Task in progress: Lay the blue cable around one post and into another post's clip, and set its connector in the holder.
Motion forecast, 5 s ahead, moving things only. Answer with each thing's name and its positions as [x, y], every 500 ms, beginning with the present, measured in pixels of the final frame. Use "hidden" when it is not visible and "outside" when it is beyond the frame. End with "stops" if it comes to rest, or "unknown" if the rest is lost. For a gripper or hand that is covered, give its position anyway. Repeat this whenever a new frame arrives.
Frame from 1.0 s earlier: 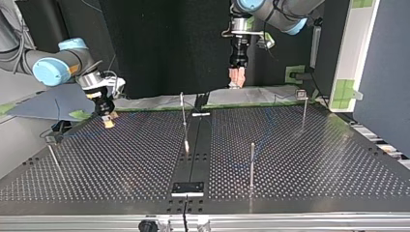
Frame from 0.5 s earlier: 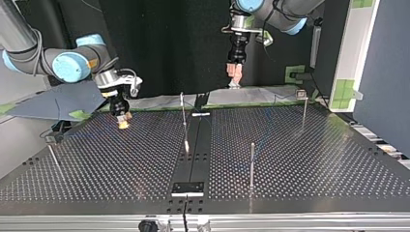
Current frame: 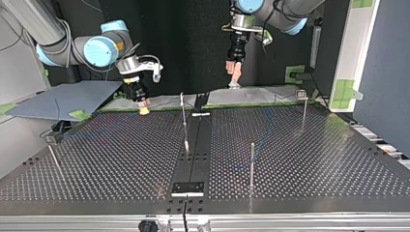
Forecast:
robot's left gripper: [233, 69] [240, 68] [250, 66] [250, 66] [247, 64] [253, 66] [255, 65] stops
robot's right gripper: [145, 107] [161, 92] [175, 75] [168, 80] [181, 75] [189, 69] [193, 68] stops

